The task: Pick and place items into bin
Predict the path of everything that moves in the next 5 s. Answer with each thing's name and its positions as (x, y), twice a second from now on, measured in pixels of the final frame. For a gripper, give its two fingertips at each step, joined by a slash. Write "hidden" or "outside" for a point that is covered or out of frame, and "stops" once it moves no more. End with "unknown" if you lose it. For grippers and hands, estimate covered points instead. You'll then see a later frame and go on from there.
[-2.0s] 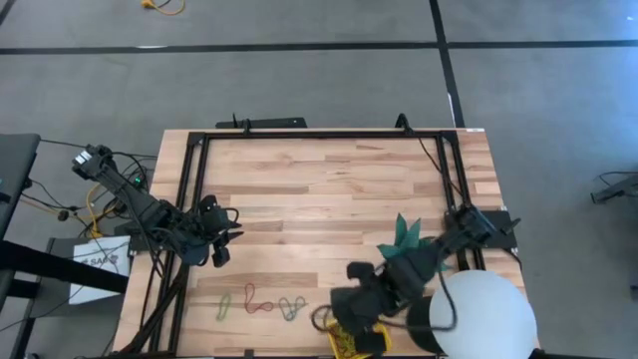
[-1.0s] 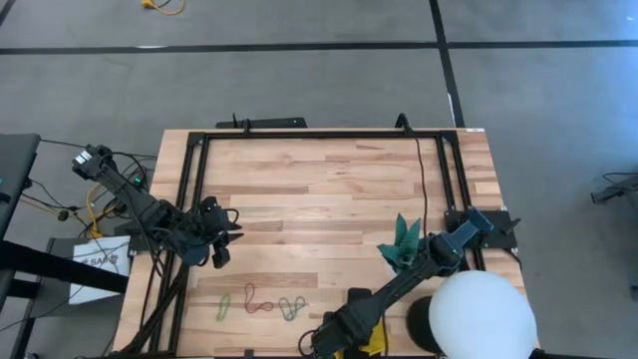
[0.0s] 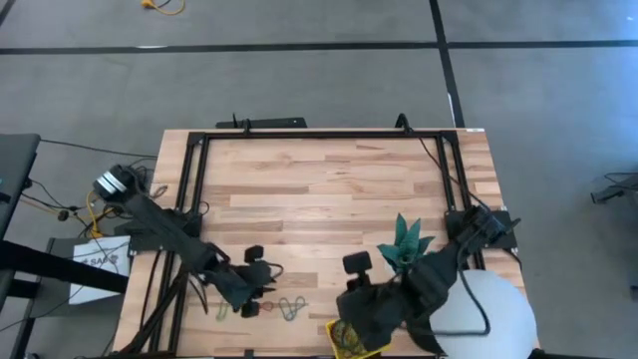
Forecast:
light green rubber band: (223, 307) (223, 307) hidden hidden hidden hidden hidden (302, 310) (336, 335) (346, 342) (347, 342)
robot's left gripper: (276, 283)/(276, 289) (283, 304)/(282, 311) (258, 291)/(258, 297) (228, 296)/(230, 302) (226, 297)/(229, 302) (226, 297)/(228, 301) (233, 298)/(233, 298) (290, 305)/(290, 305) (337, 329)/(337, 329) (350, 332)/(350, 333) (349, 327)/(346, 335)
robot's right gripper: (344, 303)/(343, 296) (325, 300)/(323, 294) (340, 292)/(338, 285) (344, 275)/(342, 269) (327, 248)/(328, 243) (319, 250)/(320, 244) (328, 254)/(329, 248) (333, 269)/(334, 262) stops

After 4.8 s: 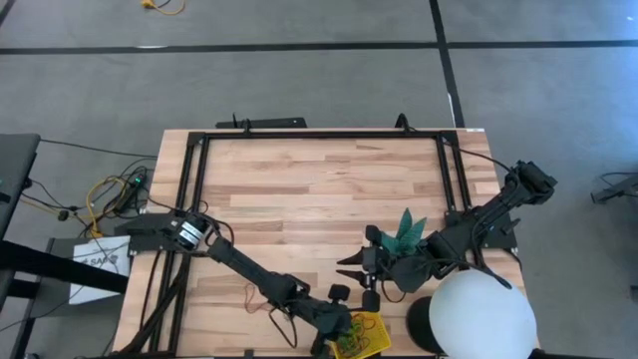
red rubber band: (256, 300) hidden (256, 300) (256, 300) (256, 300) hidden (341, 328) stops
robot's left gripper: (352, 329)/(350, 335) (313, 308)/(311, 316) (252, 272)/(253, 280) (261, 300)/(261, 306) (261, 303)/(261, 309) (291, 310)/(291, 310) (339, 327)/(339, 327) (355, 337)/(355, 337) (365, 331)/(364, 334) (352, 328)/(350, 334) (300, 279)/(299, 287)

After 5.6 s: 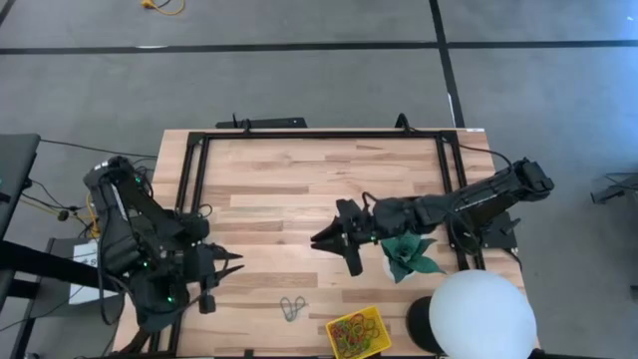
robot's left gripper: (244, 256)/(244, 264) (236, 247)/(238, 254) (221, 252)/(223, 258) (217, 255)/(219, 261) (218, 256)/(220, 262) (218, 257)/(220, 263) (219, 257)/(220, 263) (219, 258)/(220, 263) (220, 259)/(221, 265) (216, 262)/(218, 268) (215, 262)/(217, 268)
robot's right gripper: (311, 246)/(311, 241) (303, 283)/(302, 277) (287, 313)/(285, 307) (296, 316)/(295, 310) (293, 310)/(291, 304) (297, 313)/(295, 308) (296, 317)/(296, 316) (320, 326)/(320, 326) (359, 336)/(359, 336) (357, 336)/(357, 336) (357, 335)/(356, 330)

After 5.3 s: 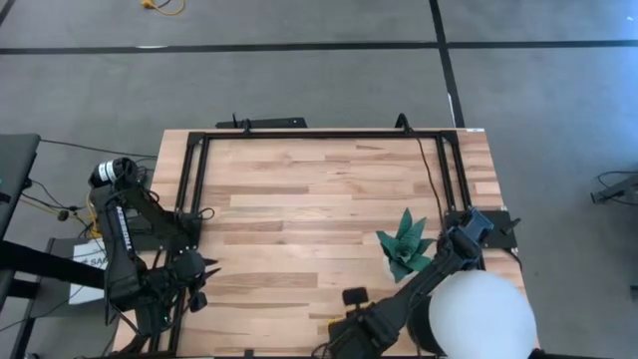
robot's left gripper: (217, 261)/(219, 266) (217, 244)/(218, 251) (207, 207)/(207, 213) (209, 187)/(209, 192) (211, 183)/(212, 188) (210, 179)/(211, 184) (209, 172)/(210, 177) (211, 195)/(210, 200) (162, 283)/(155, 288) (194, 255)/(190, 261) (217, 243)/(214, 249)
robot's right gripper: (355, 334)/(353, 327) (354, 249)/(354, 241) (371, 201)/(373, 195) (398, 214)/(397, 207) (417, 207)/(417, 202) (421, 205)/(420, 199) (408, 213)/(407, 207) (406, 213)/(406, 208) (406, 213)/(405, 208) (406, 213)/(406, 207) (405, 206)/(406, 200)

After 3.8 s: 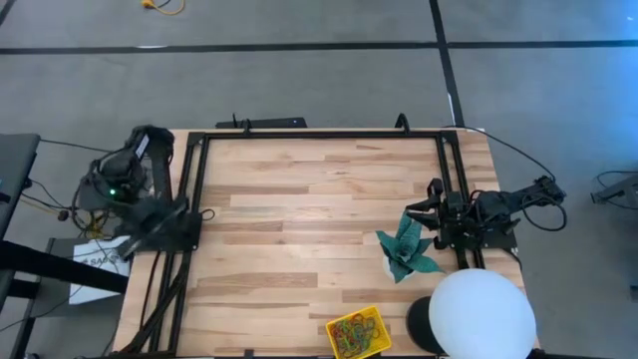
robot's left gripper: (190, 246)/(184, 252) (196, 260)/(191, 266) (206, 248)/(203, 254) (228, 231)/(227, 238) (234, 233)/(232, 240) (237, 237)/(235, 243) (248, 224)/(247, 230) stops

